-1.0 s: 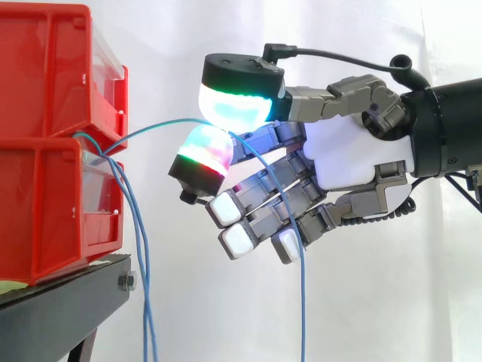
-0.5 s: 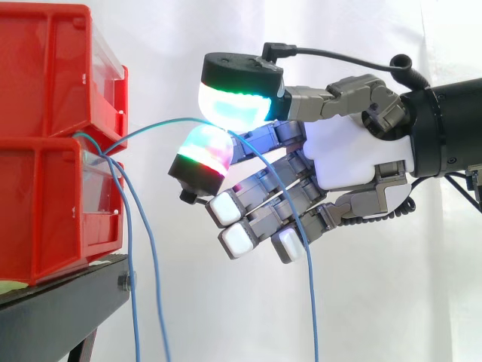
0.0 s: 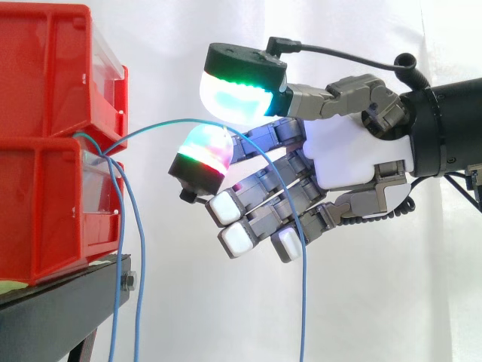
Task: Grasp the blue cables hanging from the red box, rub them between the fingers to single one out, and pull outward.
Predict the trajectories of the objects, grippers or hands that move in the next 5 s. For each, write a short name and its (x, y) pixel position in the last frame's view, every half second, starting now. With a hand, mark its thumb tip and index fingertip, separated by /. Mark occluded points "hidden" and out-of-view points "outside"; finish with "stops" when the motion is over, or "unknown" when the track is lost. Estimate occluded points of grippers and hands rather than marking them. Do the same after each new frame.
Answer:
blue cable: (273, 169) (272, 168) (273, 171) (292, 185) (306, 183) (307, 174) (294, 196) (287, 195) stops
five-fingered robot hand: (225, 113)/(212, 135) (222, 117)/(212, 134) (226, 130)/(218, 144) (254, 160)/(246, 176) (273, 165)/(267, 182) (278, 157)/(272, 174) (274, 182)/(267, 198) (262, 177)/(255, 193) stops

